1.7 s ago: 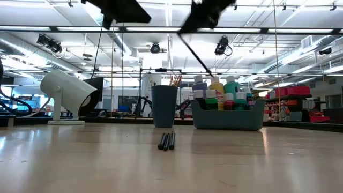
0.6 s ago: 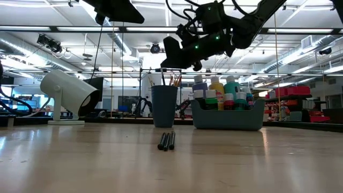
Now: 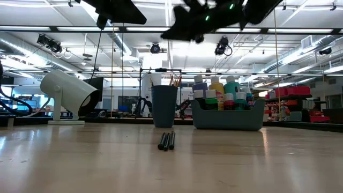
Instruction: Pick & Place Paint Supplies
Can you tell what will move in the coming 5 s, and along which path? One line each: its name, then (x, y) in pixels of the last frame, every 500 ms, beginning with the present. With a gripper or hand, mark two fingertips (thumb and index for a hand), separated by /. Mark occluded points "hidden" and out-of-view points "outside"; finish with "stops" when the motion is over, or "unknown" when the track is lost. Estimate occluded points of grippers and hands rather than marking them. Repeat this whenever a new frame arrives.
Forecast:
black paintbrush with orange bristles: (167, 142) (167, 142) (167, 142) (167, 142) (167, 142) (166, 138) (158, 125) (126, 129) (118, 132) (106, 132) (88, 129)
black paintbrush with silver ferrule: (172, 140) (172, 140) (172, 140) (172, 140) (172, 140) (172, 140) (172, 140) (169, 139) (164, 129) (184, 124) (200, 132)
black paintbrush with silver ferrule: (162, 141) (162, 141) (162, 141) (162, 141) (162, 141) (162, 141) (157, 141) (150, 141) (124, 141) (116, 140) (112, 140)
robot's left gripper: (145, 21)/(146, 20) (162, 39)/(164, 36) (189, 68)/(193, 59) (177, 122)/(187, 119) (174, 126)/(183, 124) (174, 126)/(183, 124) (170, 133)/(179, 131) (173, 132)/(174, 132) (188, 116)/(188, 116) (202, 65)/(202, 65) (193, 36)/(194, 35)
robot's right gripper: (161, 37)/(163, 38) (202, 21)/(202, 22) (221, 26)/(220, 27) stops

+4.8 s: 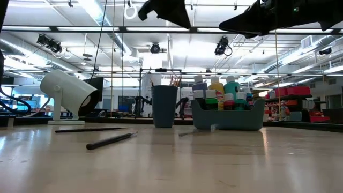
black paintbrush with orange bristles: (94, 130) (79, 128) (63, 127) (55, 127) (51, 127) stops
black paintbrush with silver ferrule: (199, 132) (201, 132) (203, 133) (203, 133) (199, 133) (196, 73) (171, 19) (176, 49) (165, 63) (169, 63) (171, 69)
robot's left gripper: (188, 29)/(188, 28) (195, 77)/(199, 76) (220, 118)/(231, 118) (216, 129)/(227, 130) (220, 135)/(223, 136) (217, 78)/(218, 78) (187, 10)/(188, 10) (186, 34)/(186, 34) (175, 41)/(175, 41) (177, 48)/(177, 48) (182, 49)/(182, 49)
robot's right gripper: (220, 26)/(219, 27) (220, 24)/(219, 25) (220, 24)/(219, 25) (220, 22)/(219, 23) (220, 22)/(219, 24) (220, 23)/(219, 24) (220, 22)/(219, 23) (220, 21)/(219, 23) (220, 20)/(219, 21) stops

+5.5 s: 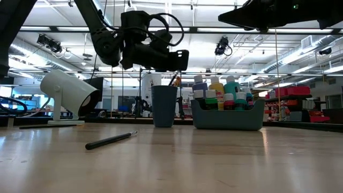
black paintbrush with orange bristles: (51, 127) (51, 127) (51, 127) (51, 127) (51, 127) (51, 127) (51, 127) (51, 127) (58, 127) (74, 127) (84, 128)
black paintbrush with silver ferrule: (169, 86) (163, 101) stops
robot's left gripper: (183, 65)/(184, 65) (181, 53)/(187, 53) (163, 23)/(170, 22) (120, 77)/(127, 76) (87, 105)/(95, 106) (67, 120)/(76, 122) (72, 124)/(82, 124) (75, 126)/(82, 126) (82, 126)/(83, 125) (108, 104)/(108, 104) (119, 101)/(122, 100)
robot's right gripper: (220, 18)/(218, 19) (220, 18)/(218, 19) (220, 18)/(218, 19) (220, 18)/(218, 19) (220, 18)/(218, 19) (220, 18)/(218, 19) (219, 17)/(218, 17) (219, 10)/(218, 11) (219, 6)/(218, 7) (220, 3)/(219, 5) outside

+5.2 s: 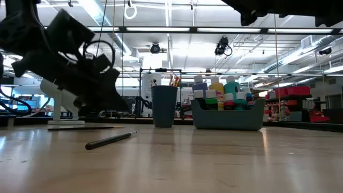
black paintbrush with orange bristles: (86, 128) (86, 128) (86, 128) (89, 126) (106, 109) (138, 74) (162, 46) (173, 36) (176, 33) (176, 36) (175, 51)
robot's left gripper: (123, 109)/(128, 107) (115, 130)/(122, 131) (123, 130)/(128, 131) (120, 133)/(120, 133) (140, 97)/(140, 97) (154, 60)/(154, 60) (188, 3)/(188, 3) outside outside outside outside
robot's right gripper: outside outside outside outside outside (208, 18)/(207, 22) (187, 24)/(184, 34) (184, 8)/(181, 18) (183, 12)/(182, 13) (184, 10)/(184, 11) (175, 37)/(175, 37)

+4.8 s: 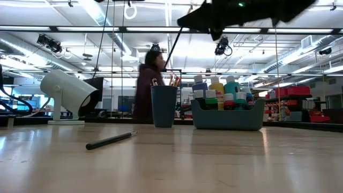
black paintbrush with orange bristles: (176, 41) (174, 64) (169, 96) (166, 100) (162, 100) stops
black paintbrush with silver ferrule: (111, 140) (111, 140) (111, 140) (111, 140) (111, 140) (111, 140) (112, 140) (112, 140) (113, 140) (113, 140) (96, 133)
hand on the left: outside outside outside outside outside outside (333, 88)/(336, 88) (338, 99)/(341, 100) (338, 102)/(341, 105) stops
robot's left gripper: outside (144, 6)/(150, 6) (144, 9)/(151, 8) (148, 19)/(154, 17) (156, 38)/(161, 32) (167, 17)/(172, 15) (193, 40)/(196, 40) (173, 59)/(177, 58) (153, 117)/(160, 117) (137, 131)/(147, 131) (137, 133)/(139, 133)
robot's right gripper: (180, 23)/(180, 23) (172, 52)/(172, 52) (166, 77)/(168, 77) (164, 59)/(168, 60) (175, 13)/(177, 18) outside outside (215, 7)/(214, 11) outside/(212, 6) stops

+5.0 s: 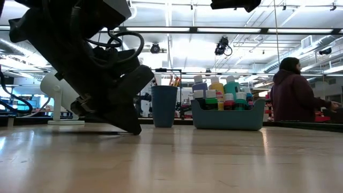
black paintbrush with silver ferrule: (96, 133) (119, 98) (153, 58) (171, 51) (172, 73) (166, 93) (162, 99) stops
hand on the left: (337, 102)/(340, 105) (337, 102)/(340, 104) (330, 102)/(333, 104) outside outside outside (239, 71)/(231, 73) (238, 73)/(231, 76) (238, 74)/(232, 77) stops
robot's left gripper: (137, 133)/(139, 133) (149, 111)/(149, 111) (169, 36)/(169, 36) (183, 29)/(183, 29) (190, 50)/(190, 50) (179, 72)/(181, 72) (186, 46)/(189, 45) outside (103, 8)/(103, 7) (88, 11)/(88, 11) (90, 27)/(90, 26)
robot's right gripper: (213, 1)/(212, 7) (213, 2)/(212, 7) (212, 1)/(212, 6) (213, 2)/(212, 7) (214, 6)/(212, 10) (215, 9)/(214, 13) (215, 9)/(214, 13) outside outside/(258, 3) outside (292, 14)/(288, 16)

